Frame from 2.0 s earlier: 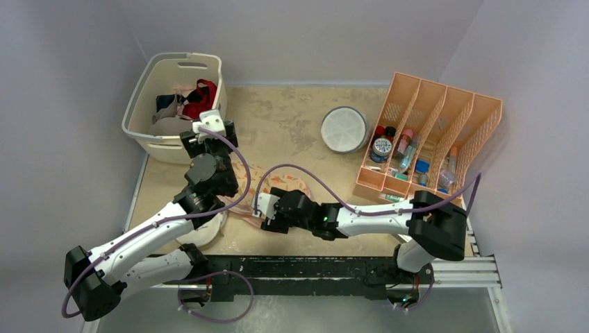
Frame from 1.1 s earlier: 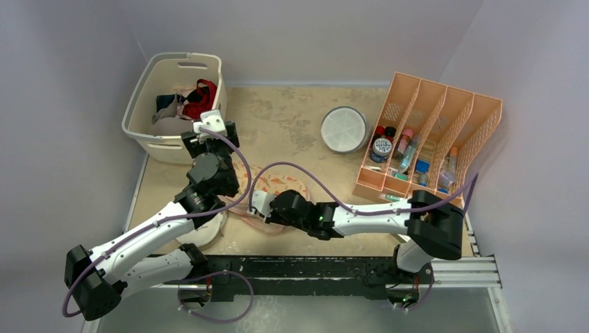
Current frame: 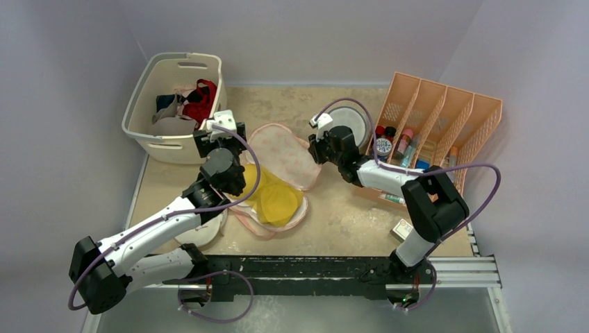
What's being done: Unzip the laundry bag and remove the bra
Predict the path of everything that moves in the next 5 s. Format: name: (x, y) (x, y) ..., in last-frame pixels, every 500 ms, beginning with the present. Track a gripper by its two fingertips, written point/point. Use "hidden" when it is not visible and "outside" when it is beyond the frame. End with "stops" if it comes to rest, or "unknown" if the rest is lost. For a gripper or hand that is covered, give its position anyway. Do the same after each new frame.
pink patterned laundry bag: (274, 179) (277, 181) (278, 181) (288, 175) stops
yellow bra: (263, 193) (265, 193) (266, 192) (277, 187) (280, 184) (278, 180) (278, 180) (279, 181) hidden hidden (252, 140)
robot's left gripper: (205, 128)/(230, 124) (210, 128)/(235, 125) (222, 126)/(247, 126) (247, 140)/(270, 140) (294, 186)/(311, 193) (304, 196)/(312, 202) (307, 199)/(312, 205) (304, 199)/(308, 204) (304, 201)/(305, 202) (289, 169)/(290, 170) (257, 137)/(259, 137)
robot's right gripper: (308, 149)/(313, 146) (305, 151)/(321, 141) (288, 174)/(299, 164) (305, 160)/(319, 155) stops

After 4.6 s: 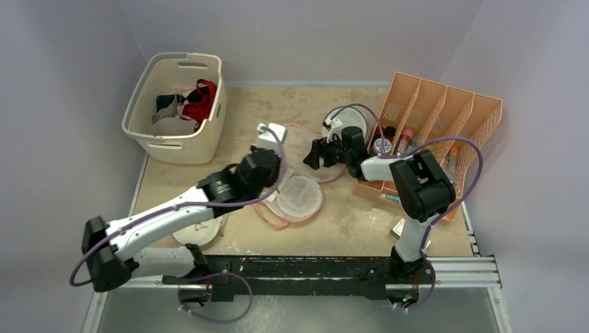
yellow bra: hidden (245, 129) (221, 90) (205, 65) (201, 70) (196, 87) (191, 99) (188, 105) (182, 107) (173, 108) (173, 108)
robot's left gripper: (277, 157)/(278, 158) (252, 130)/(253, 130) (220, 60)/(221, 59) (189, 25)/(190, 24) (185, 39)/(186, 38) (169, 76)/(169, 75) (168, 105)/(169, 104) (144, 119)/(153, 105) (177, 95)/(194, 83) (228, 96)/(249, 93) (228, 97)/(249, 94)
robot's right gripper: (304, 161)/(318, 155) (303, 162)/(317, 156) (302, 163)/(316, 156) (302, 163)/(316, 156) (302, 163)/(316, 156) (302, 163)/(316, 156) (301, 163)/(316, 156) (302, 164)/(317, 155) (305, 161)/(321, 147) (313, 150)/(333, 141) (325, 155)/(338, 151)

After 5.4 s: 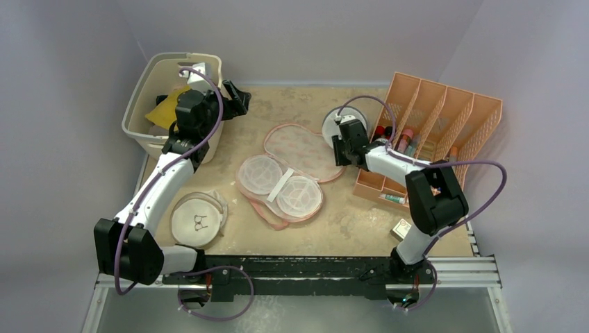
pink patterned laundry bag: (291, 174) (291, 174) (291, 174) (282, 174) (283, 171) (280, 181) (273, 190) (269, 197) stops
robot's right gripper: (337, 159)/(345, 157) (342, 156)/(349, 156) (344, 158)/(344, 158) (327, 143)/(327, 143) (319, 131)/(319, 131) (292, 158)/(292, 158) (280, 195)/(280, 195) (267, 227)/(267, 227) (262, 232)/(262, 232) (262, 220)/(265, 210) (262, 196)/(268, 176)

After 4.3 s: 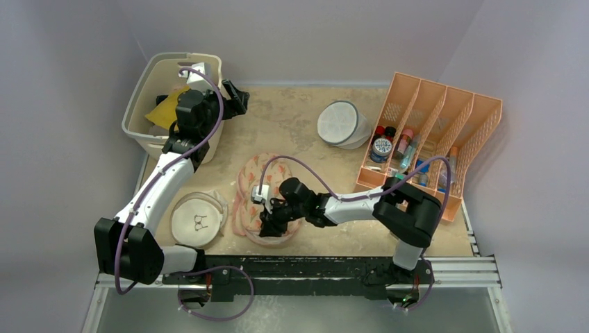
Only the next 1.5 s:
robot's right gripper: (259, 234)/(260, 227) (266, 196)/(273, 178) (266, 185)/(275, 166) (344, 115)/(371, 109)

